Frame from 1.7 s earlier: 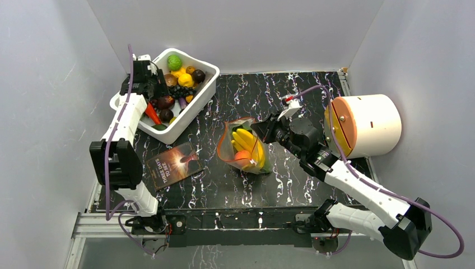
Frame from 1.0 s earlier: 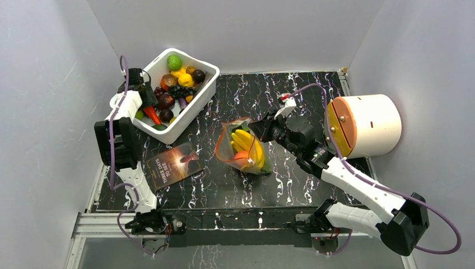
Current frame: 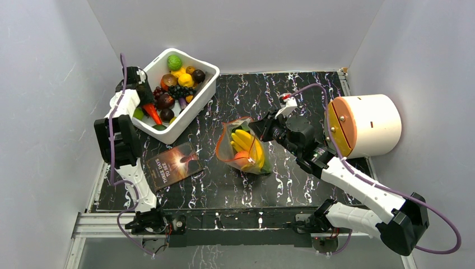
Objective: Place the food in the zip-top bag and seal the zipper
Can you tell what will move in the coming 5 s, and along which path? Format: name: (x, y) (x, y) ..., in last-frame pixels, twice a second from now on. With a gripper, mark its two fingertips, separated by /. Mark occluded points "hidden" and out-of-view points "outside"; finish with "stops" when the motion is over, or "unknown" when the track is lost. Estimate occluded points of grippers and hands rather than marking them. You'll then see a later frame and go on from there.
orange carrot with green top: (151, 111) (155, 101) (159, 88) (182, 96) (205, 104) (222, 115) (230, 128) (235, 140) (231, 138) (227, 127) (229, 133)
orange peach: (242, 159) (243, 160) (244, 160) (243, 158) (242, 157) (238, 155) (236, 152) (235, 151) (237, 150) (233, 152) (233, 154)
robot's left gripper: (145, 104)/(151, 102) (146, 89)/(153, 87) (147, 74)/(154, 72) (176, 79)/(182, 79) (203, 90)/(207, 91) (218, 100)/(221, 102) (232, 118)/(236, 120) (234, 128)/(237, 130) (231, 128)/(235, 131) (220, 105)/(225, 108) (227, 127)/(232, 129)
robot's right gripper: (250, 123)/(250, 123) (253, 125)/(253, 125) (255, 124)/(255, 124) (253, 123)/(253, 123) (251, 123)/(251, 123) (249, 119)/(249, 119) (248, 118)/(248, 118) (246, 116)/(246, 116) (245, 115)/(245, 115) stops

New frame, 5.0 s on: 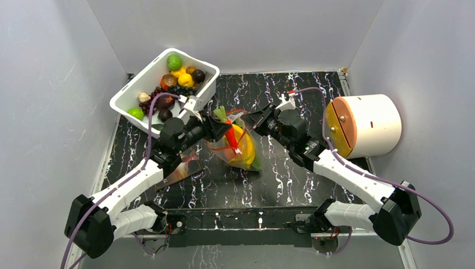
orange carrot with green top: (229, 134) (233, 141) (235, 144) (233, 139) (232, 138) (233, 138) (231, 140) (232, 138) stops
robot's left gripper: (226, 123)/(231, 125) (233, 133)/(237, 136) (230, 130)/(240, 133) (211, 124)/(226, 127) (214, 133)/(220, 134) (226, 127)/(226, 127) (229, 126)/(229, 126) (216, 117)/(230, 121) (191, 95)/(211, 96) (172, 86)/(188, 85) (177, 73)/(191, 73)

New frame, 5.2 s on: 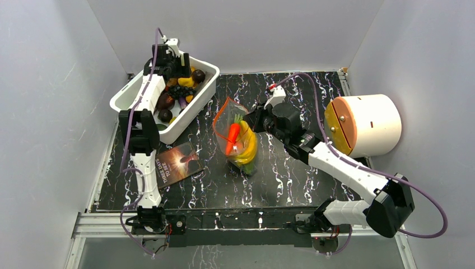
clear zip-top bag with orange zipper: (236, 135) (237, 135) (237, 135) (238, 136) (239, 137) (241, 139) (248, 145) stops
orange carrot with green top: (233, 135) (234, 135) (234, 134) (235, 135) (236, 135) (238, 140) (243, 147) stops
yellow banana bunch: (246, 143) (246, 143) (246, 143) (247, 143) (248, 143) (250, 145) (257, 147) stops
orange peach: (236, 147) (237, 147) (237, 147) (238, 148) (239, 149) (242, 152) (250, 157) stops
green leafy vegetable: (246, 155) (246, 155) (246, 155) (246, 155) (247, 155) (249, 154) (255, 150) stops
yellow lemon: (186, 80) (186, 80) hidden hidden (183, 83) (185, 89) (185, 95) (181, 98) (174, 102) stops
black grape bunch: (181, 91) (181, 91) (181, 92) (180, 94) (179, 97) (178, 101) (177, 106) (175, 109) (173, 112) stops
brown kiwi: (170, 80) hidden hidden hidden hidden hidden hidden hidden (182, 85) stops
robot's left gripper: (177, 71)/(191, 72) (179, 76)/(193, 79) (183, 80)/(193, 83) (182, 81)/(193, 83) (179, 80)/(191, 80) (181, 88)/(192, 87) (180, 91)/(191, 90) (177, 94)/(189, 94) (168, 101)/(180, 100) (165, 103)/(179, 101) (168, 100)/(180, 99)
robot's right gripper: (245, 116)/(245, 116) (246, 115)/(246, 115) (246, 115)/(246, 115) (246, 117)/(246, 117) (249, 121)/(249, 121) (252, 122)/(252, 122) stops

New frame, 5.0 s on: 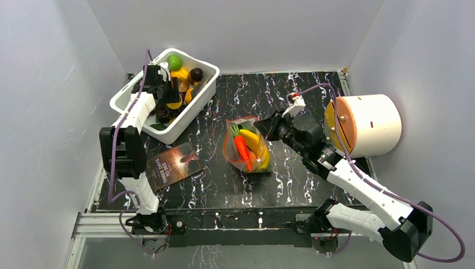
yellow lemon: (174, 102) (173, 91) (173, 95) (162, 111) (168, 112) (177, 115) stops
robot's left gripper: (168, 100)/(179, 99) (167, 90)/(179, 89) (167, 92)/(179, 90) (155, 112)/(169, 108) (158, 107)/(172, 103) (163, 106)/(176, 102) (168, 113)/(180, 108) (172, 116)/(181, 112) (172, 115)/(177, 113) (162, 109)/(173, 105) (158, 102)/(171, 97)

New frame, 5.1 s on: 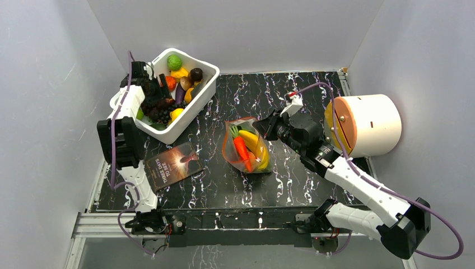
clear zip-top bag with orange zipper: (246, 146) (245, 143) (243, 141) (243, 140) (243, 140) (242, 139) (240, 139) stops
orange carrot with green top: (240, 147) (241, 145) (239, 143) (238, 143) (238, 143) (237, 142) (235, 141) stops
dark red apple: (165, 101) (165, 101) (165, 101) (164, 100) (162, 95) (167, 94) (186, 100) (214, 106) (223, 117) (228, 128) (229, 135)
yellow banana bunch: (255, 147) (254, 144) (253, 143) (252, 142) (252, 142) (251, 142) (250, 142) stops
orange peach: (247, 158) (247, 155) (246, 154) (246, 153) (245, 153) (244, 152) (242, 152) stops
robot's left gripper: (158, 102)/(172, 98) (159, 100)/(173, 96) (161, 101)/(174, 97) (160, 101)/(172, 98) (155, 89)/(167, 86) (163, 92)/(175, 88) (186, 95)/(196, 92) (211, 102)/(219, 100) (223, 113)/(230, 111) (221, 119)/(231, 118) (218, 118)/(230, 117)
robot's right gripper: (254, 123)/(254, 123) (252, 119)/(252, 119) (250, 118)/(250, 118) (251, 117)/(251, 117) (251, 117)/(251, 117) (248, 116)/(248, 116) (241, 114)/(241, 114) stops

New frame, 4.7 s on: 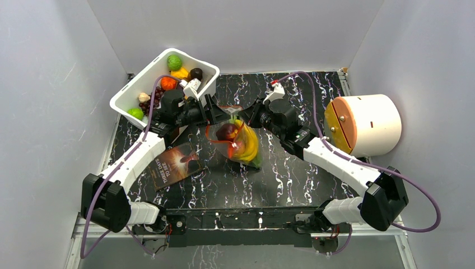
clear zip-top bag with orange zipper: (235, 138) (239, 138) (242, 137) (244, 138) stops
orange carrot with green top: (232, 138) (234, 139) (237, 140) (239, 139) (242, 139) stops
dark red apple: (227, 132) (230, 137) (233, 142) (242, 142) (251, 141) stops
yellow banana bunch: (246, 141) (248, 140) (251, 140) (254, 141) (257, 142) (258, 142) (257, 140) stops
orange peach: (237, 148) (240, 150) (243, 151) hidden hidden hidden (246, 152) stops
green leafy vegetable: (249, 149) (250, 147) (252, 144) (255, 145) (258, 146) (259, 145) (257, 143) stops
robot's left gripper: (220, 119)/(231, 117) (217, 115)/(229, 115) (214, 117)/(225, 118) (223, 126)/(223, 126) (227, 114)/(227, 114) (213, 106)/(227, 108) (185, 93)/(203, 93) (175, 89)/(185, 88) (183, 80)/(196, 78) (188, 73)/(201, 72) (194, 75)/(202, 74)
robot's right gripper: (239, 112)/(239, 112) (242, 113)/(242, 113) (248, 113)/(248, 113) (247, 114)/(247, 114) (248, 115)/(248, 115) (250, 117)/(250, 117) stops

